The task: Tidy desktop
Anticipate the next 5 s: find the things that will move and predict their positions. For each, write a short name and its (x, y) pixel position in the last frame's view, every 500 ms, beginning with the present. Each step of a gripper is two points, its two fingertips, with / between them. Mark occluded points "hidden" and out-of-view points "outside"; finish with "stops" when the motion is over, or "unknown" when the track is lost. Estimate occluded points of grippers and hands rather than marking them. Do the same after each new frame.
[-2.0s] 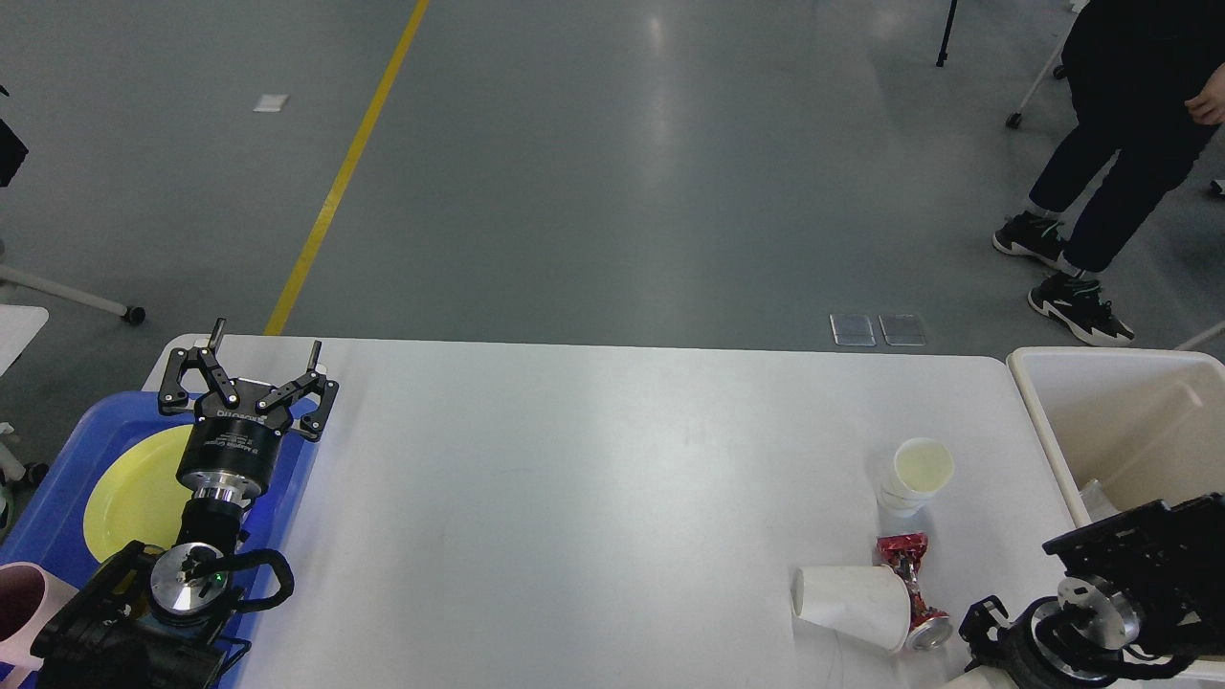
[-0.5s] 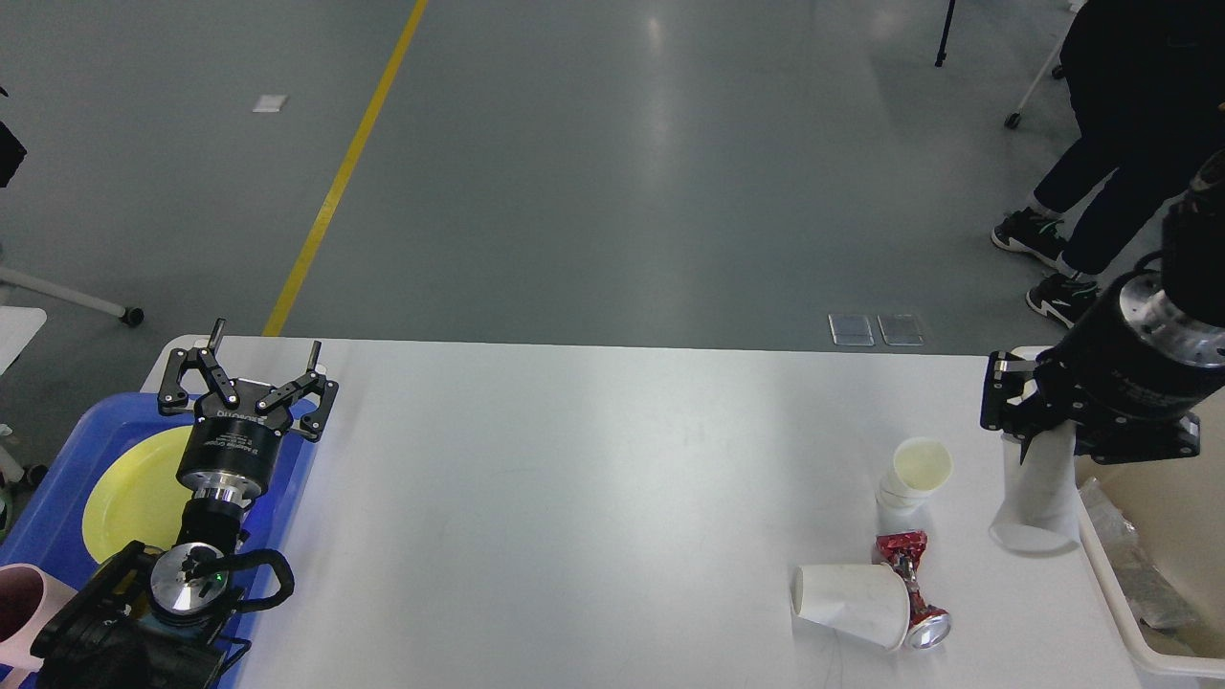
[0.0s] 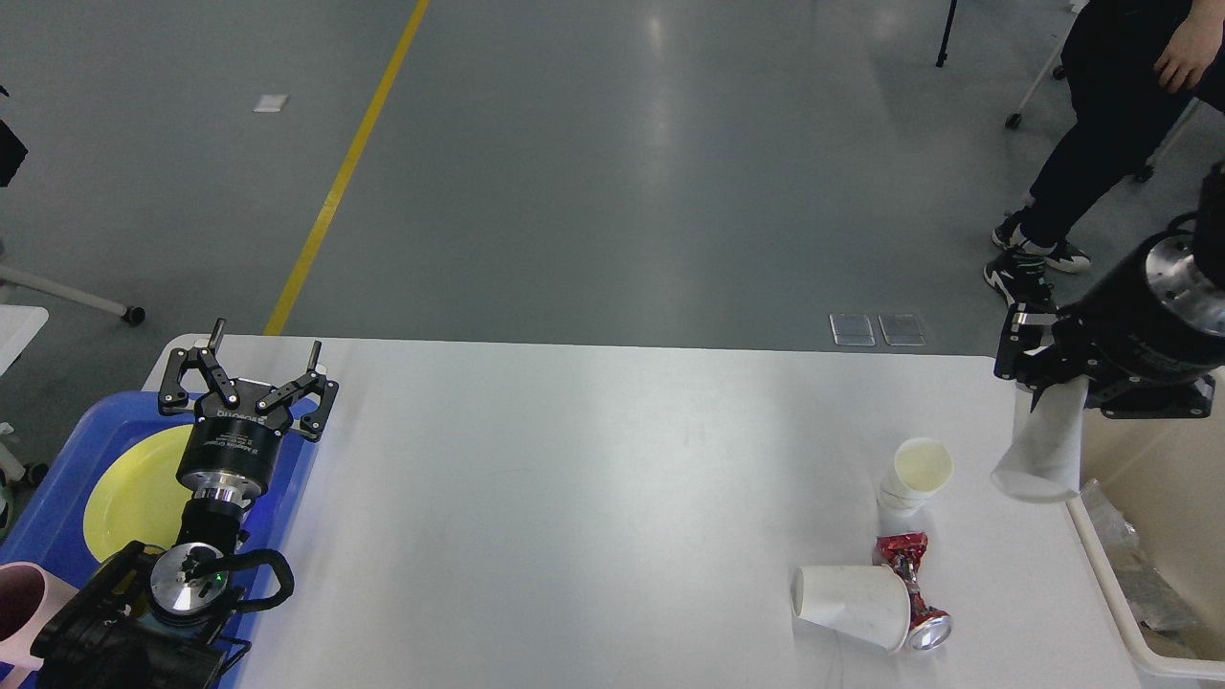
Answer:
white paper cup: (1043, 436) (1110, 431) (1159, 440) (1154, 489) (1147, 544) (1147, 551) (1148, 559) hidden hidden hidden hidden
robot's right gripper: (1034, 409)/(1034, 409) (1136, 388)/(1136, 388) (1179, 412)/(1179, 412) (1179, 445)/(1179, 445) (1183, 504)/(1183, 504) (1150, 503)/(1223, 561) (1187, 482)/outside (1186, 467)/outside (1064, 385)/(1147, 428) (903, 327)/(1004, 341) (856, 369)/(974, 380)

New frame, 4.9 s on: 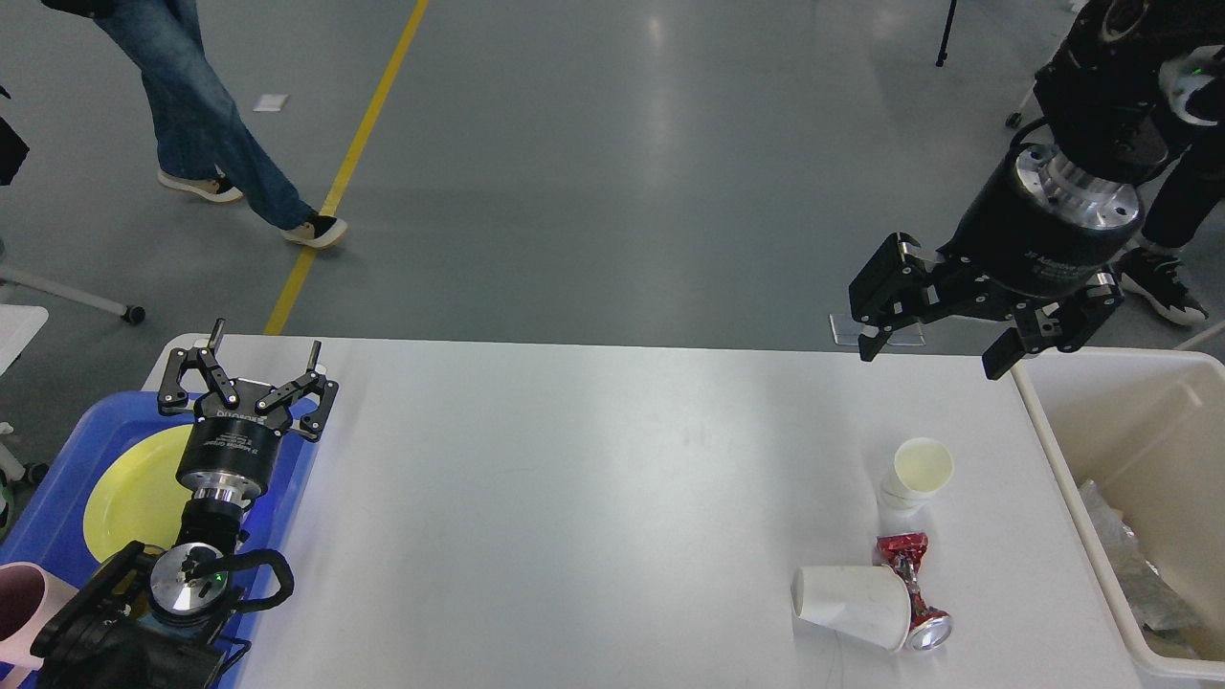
white paper cup: (915, 477) (915, 477) (915, 477) (915, 477) (915, 477) (915, 477) (913, 480) (909, 476) (926, 421) (916, 369) (943, 369)
robot's right gripper: (868, 358)/(982, 372) (823, 372)/(945, 383) (835, 399)/(944, 417) (895, 426)/(981, 456) (933, 463)/(1011, 495) (915, 470)/(976, 498) (927, 492)/(931, 494) (930, 485)/(930, 485) (968, 449)/(968, 449) (945, 377)/(945, 377) (975, 372)/(975, 372)

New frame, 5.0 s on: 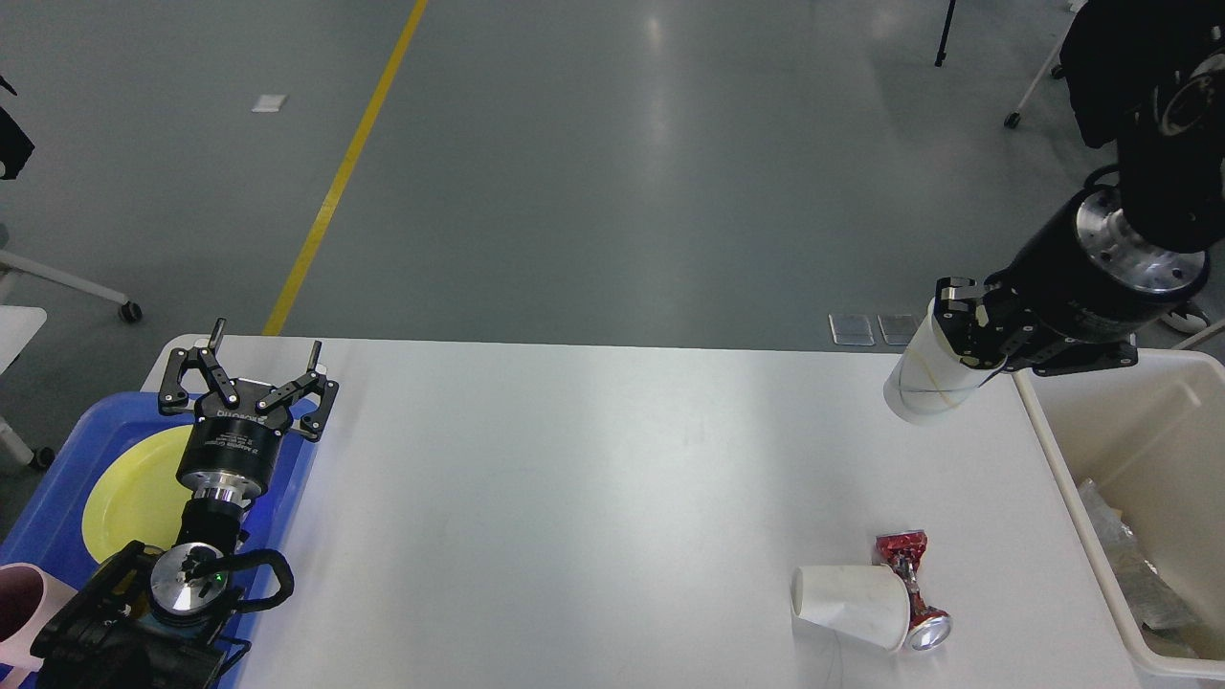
white paper cup: (936, 367) (1141, 413) (1171, 514) (1178, 565) (1174, 587) (1182, 614) (1189, 624) stops
robot's right gripper: (973, 373)/(973, 373) (1174, 413)/(1174, 413) (1201, 531)/(1201, 531) (1195, 583)/(1195, 583) (1172, 549)/outside (1171, 527)/outside (1138, 487)/(1212, 543) (1078, 403)/(1176, 436) (937, 381)/(1053, 398) (879, 391)/(997, 402) (852, 410)/(958, 440)

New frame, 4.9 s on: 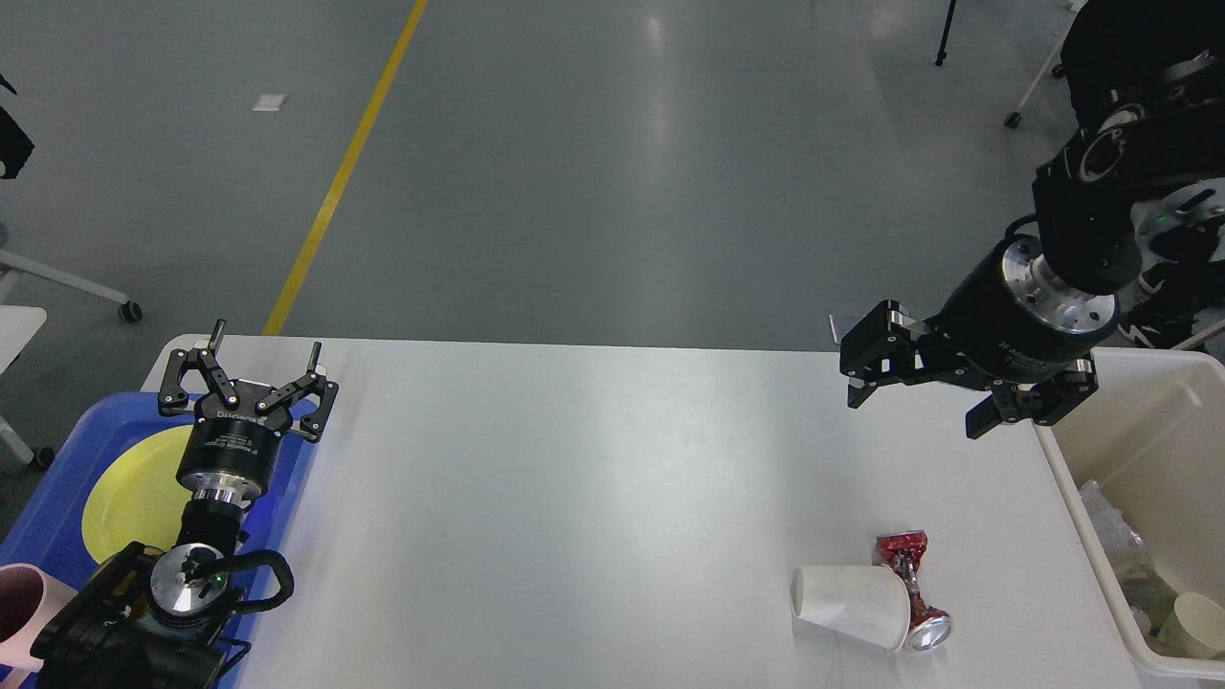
white paper cup: (852, 605) (852, 605) (852, 605) (852, 605) (852, 605) (837, 602) (803, 592) (787, 535) (867, 455) (1007, 375) (1106, 350)
robot's right gripper: (854, 403)/(962, 428) (856, 475)/(934, 536) (869, 487)/(920, 570) (825, 544)/(858, 628) (831, 565)/(857, 642) (828, 601)/(829, 604) (802, 591)/(802, 591) (774, 534)/(774, 534) (873, 439)/(873, 439) (984, 359)/(984, 359) (1159, 370)/(1159, 370)

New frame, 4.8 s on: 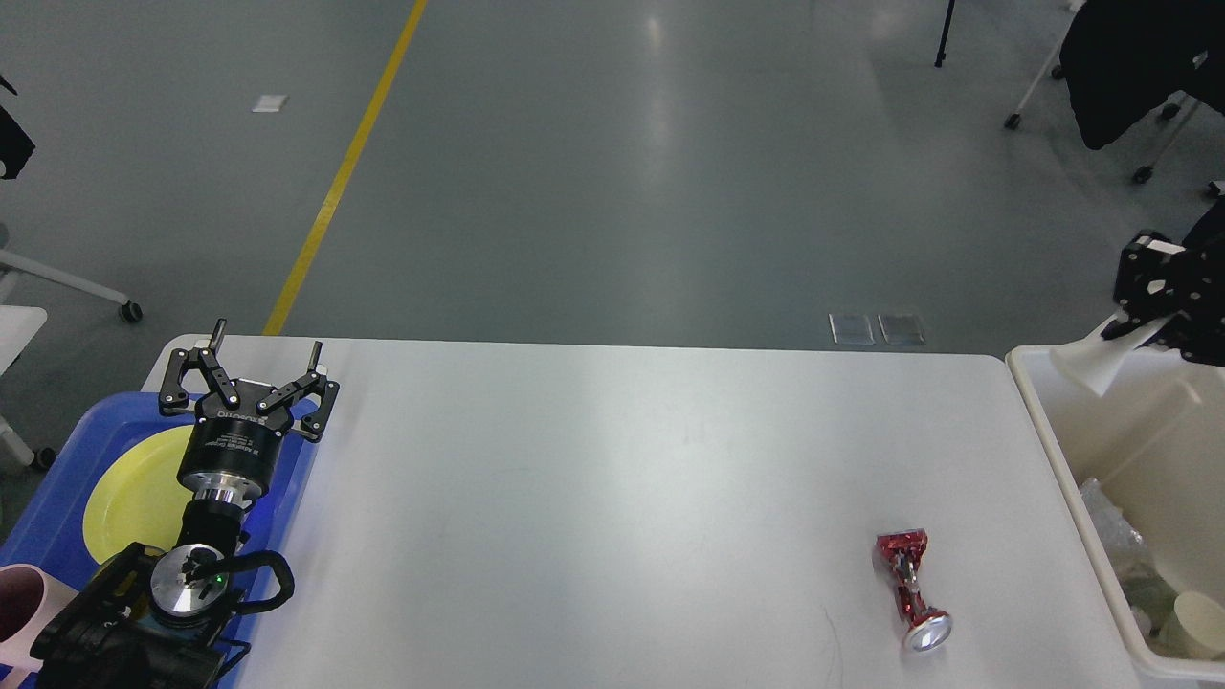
white paper cup: (1106, 350) hidden hidden hidden (1166, 590) (1156, 599) stops
robot's right gripper: (1129, 341)/(1129, 341) (1192, 460)/(1192, 460) (1212, 584)/(1212, 584) (1182, 557)/outside (1164, 538)/outside (1154, 445)/outside (926, 377)/(1028, 384) (854, 382)/(973, 377) (880, 427)/(986, 429) (897, 548)/(987, 549) (888, 582)/(964, 583)

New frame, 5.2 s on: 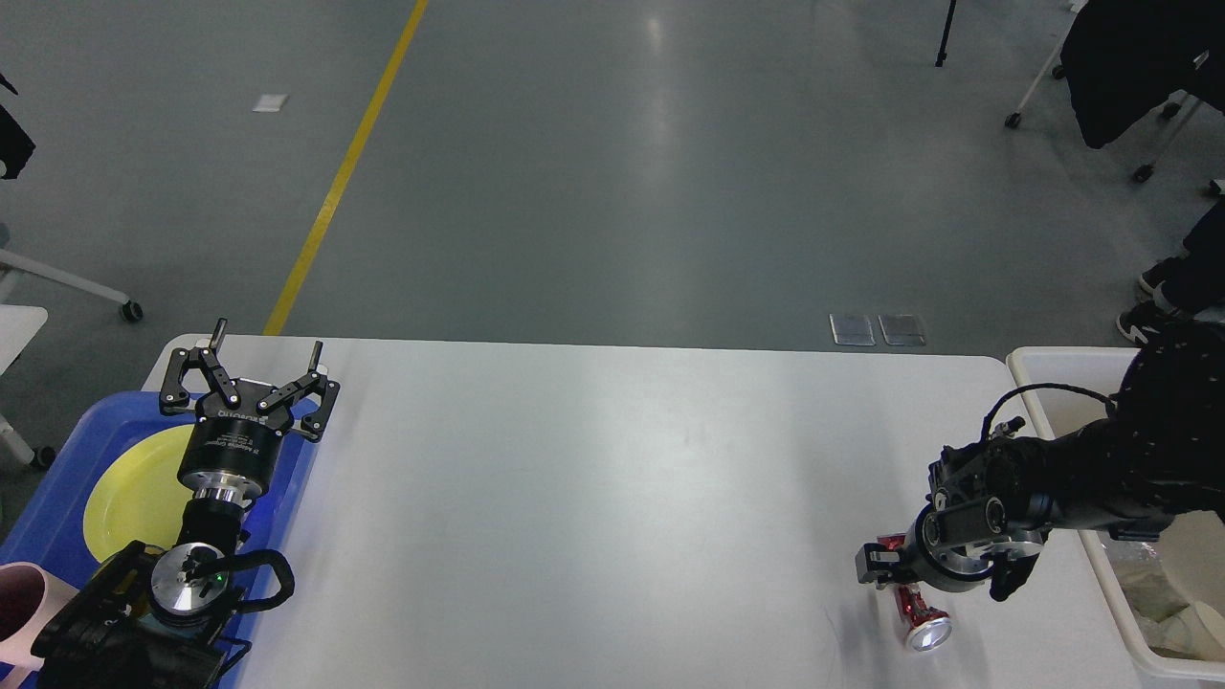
crushed red can: (913, 590) (913, 590) (921, 584) (932, 546) (903, 450) (989, 401) (1134, 372) (1202, 451) (1186, 557) (1167, 590) (1151, 609)
robot's right gripper: (883, 583)/(957, 582) (899, 587)/(955, 587) (920, 587)/(920, 587) (930, 547)/(930, 547) (881, 452)/(881, 452) (909, 386)/(909, 386) (1118, 364)/(1118, 364) (1201, 448)/(1201, 448) (1173, 554)/(1173, 554) (1165, 543)/outside (1165, 505)/outside

